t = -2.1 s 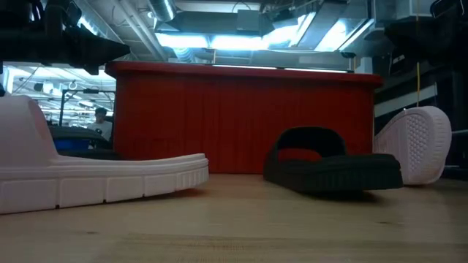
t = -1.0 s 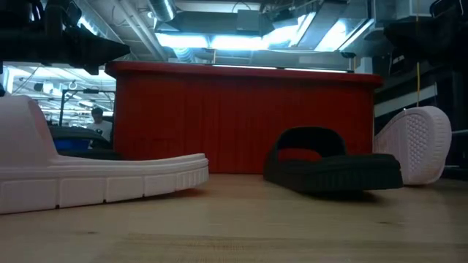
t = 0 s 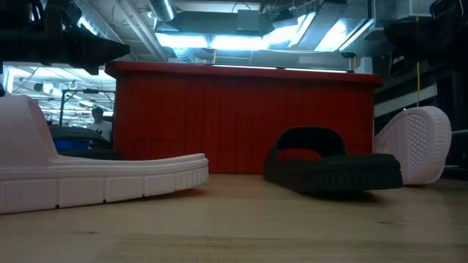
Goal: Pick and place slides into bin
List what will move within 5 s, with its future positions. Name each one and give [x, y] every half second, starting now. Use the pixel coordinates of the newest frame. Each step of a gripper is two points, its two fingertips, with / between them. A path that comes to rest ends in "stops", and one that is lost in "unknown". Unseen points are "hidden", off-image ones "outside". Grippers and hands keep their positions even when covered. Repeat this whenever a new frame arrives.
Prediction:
robot's left gripper: [130, 51]/[130, 51] [130, 51]/[130, 51] [130, 50]/[130, 50] [126, 31]/[126, 31] outside outside outside outside outside outside outside
robot's right gripper: [388, 15]/[385, 18] [388, 15]/[385, 18] [388, 15]/[385, 18] [381, 18]/[381, 18] outside outside outside outside outside outside outside

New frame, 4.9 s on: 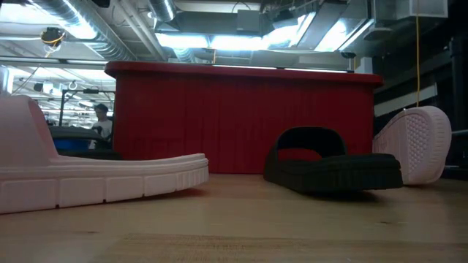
pink slide sandal: [414, 145] [414, 145] [414, 145] [414, 145] [413, 145] [412, 145] [413, 145] [416, 144] [422, 142] [431, 118] [421, 96]
robot's right gripper: outside outside outside [464, 99]/outside [456, 126]/outside [436, 124]/[457, 119] [426, 132]/[448, 126] [436, 130]/[439, 130] [456, 120]/[457, 120] outside outside

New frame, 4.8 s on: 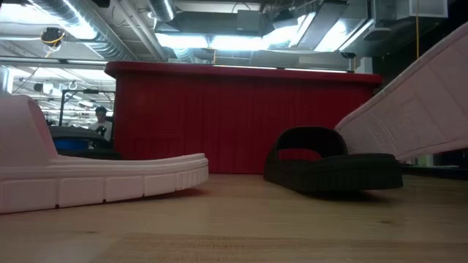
pink slide sandal: [428, 104] [410, 85] [363, 50] [300, 8] [284, 0] [284, 7] [296, 38] [301, 52] [306, 64] [309, 72] hidden
robot's left gripper: outside outside outside outside outside outside outside [172, 5]/[172, 5] [171, 12]/[171, 12] [171, 14]/[171, 14] [170, 20]/[170, 20]
robot's right gripper: outside [447, 42]/[447, 42] [375, 21]/[376, 21] outside outside outside [305, 20]/[306, 19] [308, 28]/[308, 27] [309, 37]/[309, 37] [308, 64]/[308, 64] [307, 88]/[307, 87]

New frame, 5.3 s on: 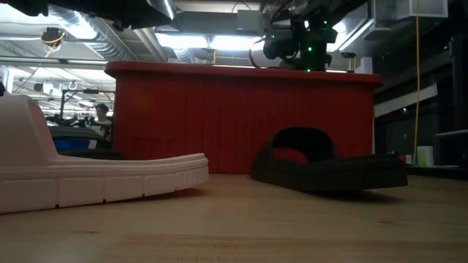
robot's right gripper: [310, 97]/[310, 96] [308, 103]/[308, 102] [309, 112]/[309, 112] [307, 129]/[307, 128] [306, 130]/[307, 128] [304, 134]/[305, 132] [304, 138]/[306, 130] [299, 132]/[302, 124] [304, 130]/[307, 122] [302, 133]/[305, 127] [298, 118]/[302, 113]

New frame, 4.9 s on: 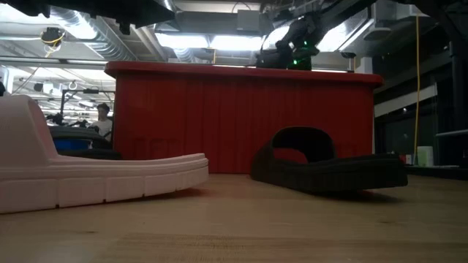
robot's left gripper: [174, 15]/[174, 15] [174, 15]/[174, 15] [162, 6]/[162, 6] [146, 5]/[146, 5] [140, 6]/[140, 6] outside outside outside outside outside [110, 18]/outside
robot's right gripper: [301, 125]/[304, 119] [291, 94]/[294, 91] [275, 66]/[275, 66] [250, 27]/[250, 27] [253, 23]/[253, 23] outside [299, 0]/[299, 0] outside stops

